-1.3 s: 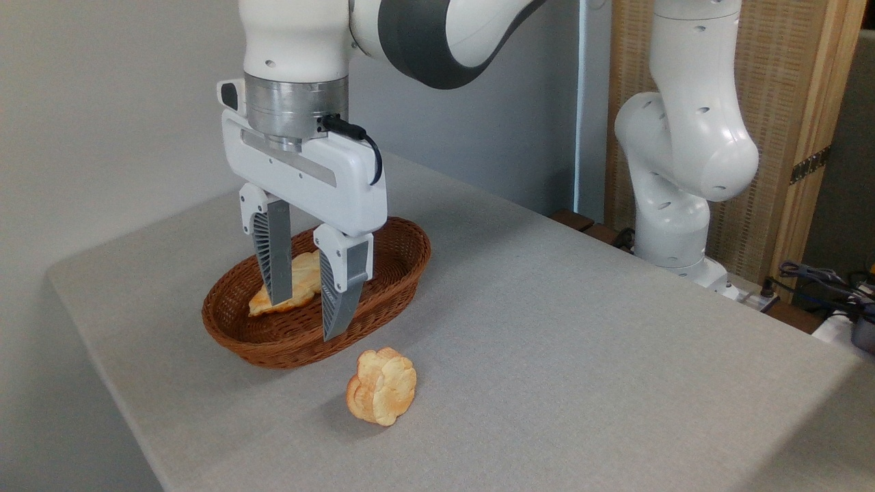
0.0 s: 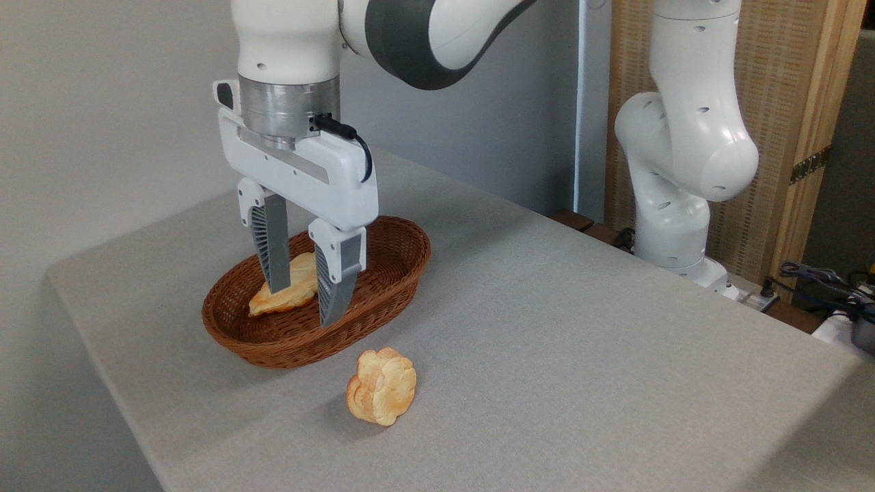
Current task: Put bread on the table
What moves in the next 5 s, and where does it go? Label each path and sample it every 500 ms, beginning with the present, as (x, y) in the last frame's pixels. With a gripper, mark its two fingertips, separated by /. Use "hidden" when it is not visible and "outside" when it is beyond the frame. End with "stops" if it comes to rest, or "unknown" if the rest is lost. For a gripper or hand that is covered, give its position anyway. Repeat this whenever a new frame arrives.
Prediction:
long golden bread: (298, 282) (298, 282) (298, 282) (298, 282) (298, 282) (298, 282) (305, 283) (325, 286) (344, 288) (382, 298) (419, 308)
robot gripper: (278, 290)/(328, 325) (275, 265)/(321, 296) (271, 249)/(313, 277) (275, 262)/(313, 289) (278, 271)/(313, 297) (280, 273)/(310, 295) (290, 275)/(315, 292) (309, 275)/(336, 293) (328, 275)/(357, 294) (366, 286)/(393, 308) (404, 298)/(429, 322)

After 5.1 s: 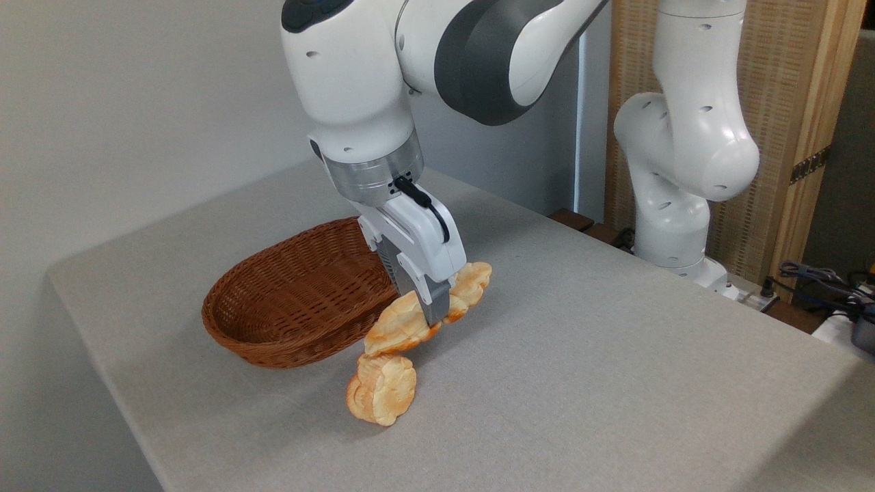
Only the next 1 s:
long golden bread: (427, 310) (433, 346) (432, 347)
robot gripper: (412, 301)/(436, 325) (402, 291)/(443, 331) (392, 277)/(435, 317)

